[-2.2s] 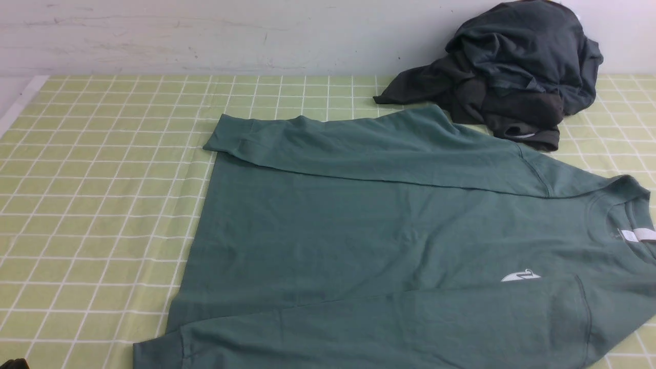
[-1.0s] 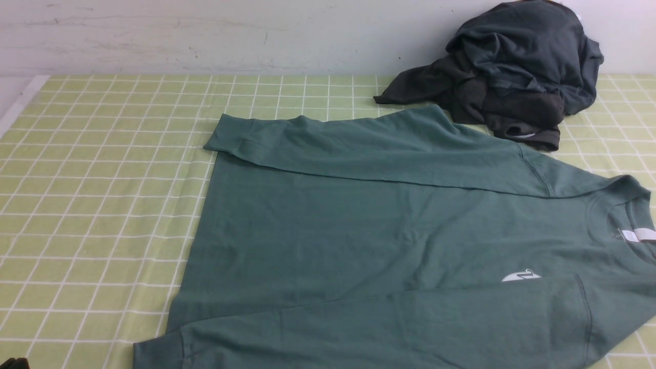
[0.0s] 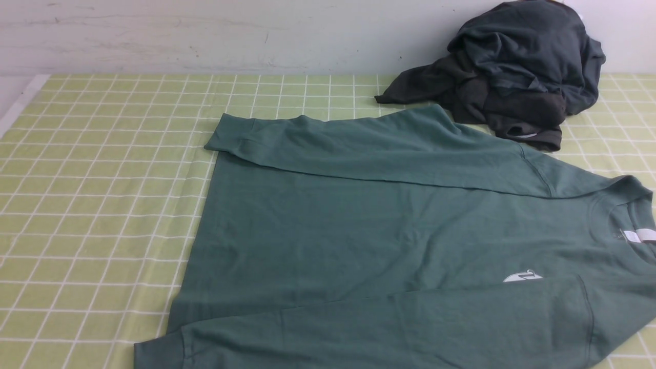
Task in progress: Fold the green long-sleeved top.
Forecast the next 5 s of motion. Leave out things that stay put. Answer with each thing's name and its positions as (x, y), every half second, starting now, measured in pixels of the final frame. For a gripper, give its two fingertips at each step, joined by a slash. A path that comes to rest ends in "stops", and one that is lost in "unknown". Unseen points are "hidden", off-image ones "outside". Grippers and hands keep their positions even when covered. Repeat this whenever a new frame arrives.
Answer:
robot's left gripper: outside outside (119, 360)/(130, 358) (151, 359)/(162, 357) (172, 207)/(174, 208) (210, 157)/(215, 157) (201, 134)/(224, 133) (225, 142)/(227, 142) (202, 125)/(204, 125) (183, 255)/(192, 257) (165, 334)/(187, 354)
robot's right gripper: outside outside (593, 359)/(593, 359) (571, 343)/(571, 343) (570, 339)/(570, 339) (569, 337)/(569, 337) (570, 329)/(570, 329) (572, 326)/(572, 326) (570, 326)/(570, 326) (565, 330)/(565, 330) (563, 341)/(563, 341)

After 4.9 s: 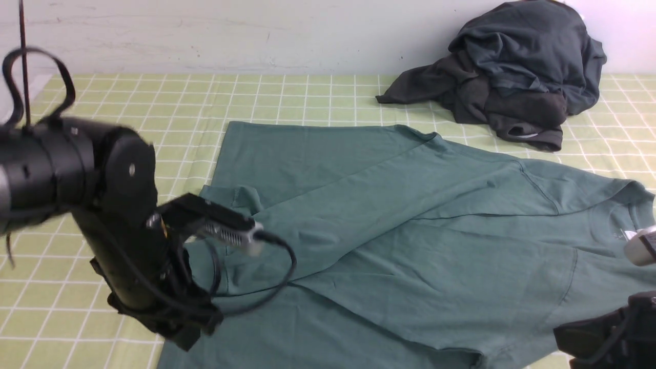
green long-sleeved top: (396, 255) (396, 255) (397, 254) (397, 253) (398, 253) (398, 253) (398, 248) (396, 221) (400, 199) (405, 186) (408, 181)
robot's left gripper: (164, 328)/(189, 344) outside outside (179, 356)/(179, 356) (191, 365)/(191, 365) outside outside (173, 280)/(173, 281) (198, 150)/(199, 150) (208, 118)/(208, 118) (212, 118)/(220, 120)
robot's right gripper: (563, 337)/(563, 337) (556, 354)/(556, 354) (546, 361)/(546, 361) (518, 305)/(519, 303) (608, 328)/(604, 299) (613, 335)/(601, 313) (605, 321)/(604, 319) (609, 250)/(609, 249) (566, 163)/(566, 163) (542, 136)/(543, 136) (529, 140)/(536, 134)

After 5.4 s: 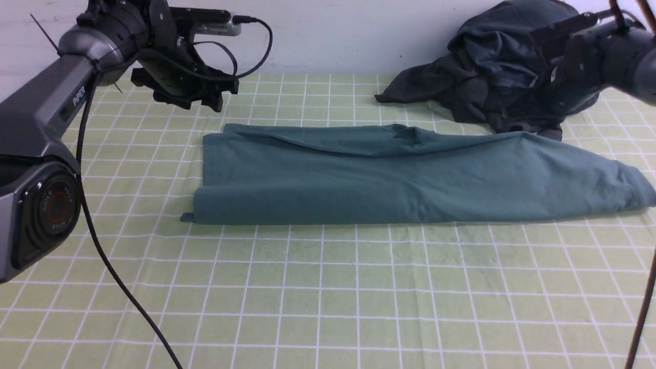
green long-sleeved top: (410, 177) (410, 176) (410, 175) (410, 173) (410, 173) (440, 174) (422, 164) (377, 178) (371, 181) stops
robot's left gripper: (201, 105)/(226, 108) (289, 168)/(290, 169) (290, 171)/(290, 171) (278, 123)/(278, 123) (159, 120)/(159, 120) (14, 180)/(15, 180) (46, 307)/(46, 308) (53, 303)/(54, 304) (59, 305)/(59, 305) (67, 300)/(68, 300) (69, 295)/(70, 295)
robot's right gripper: (526, 122)/(546, 115) (409, 161)/(409, 161) (480, 97)/(488, 95) (641, 183)/outside (623, 206)/(652, 212) outside outside (298, 144)/(300, 143) (278, 142)/(296, 134) (273, 188)/(280, 185) (267, 181)/(275, 178)

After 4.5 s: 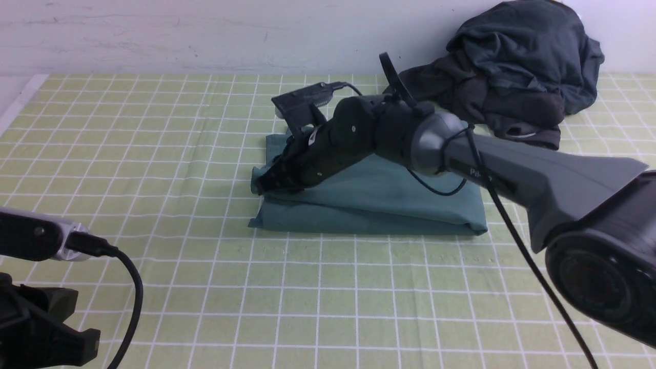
robot's left gripper: (68, 300)/(68, 300) (69, 294)/(70, 295) (71, 289)/(72, 289) (71, 289)/(72, 289) (71, 289)/(72, 289) (71, 292)/(71, 292) (70, 295)/(70, 296) (70, 295)/(70, 296) (70, 295)/(70, 296) (65, 300)/(65, 300) outside
robot's right gripper: (272, 182)/(279, 179) (265, 192)/(273, 189) (280, 106)/(286, 99) outside outside outside (644, 342)/(644, 342) outside outside stops

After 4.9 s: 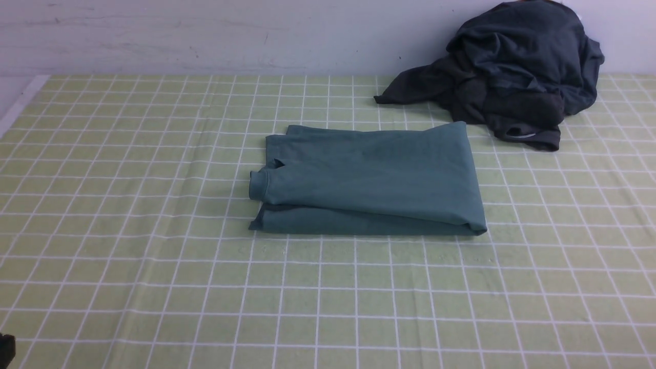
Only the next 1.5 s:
robot's left gripper: outside (6, 323)/(7, 323) outside outside

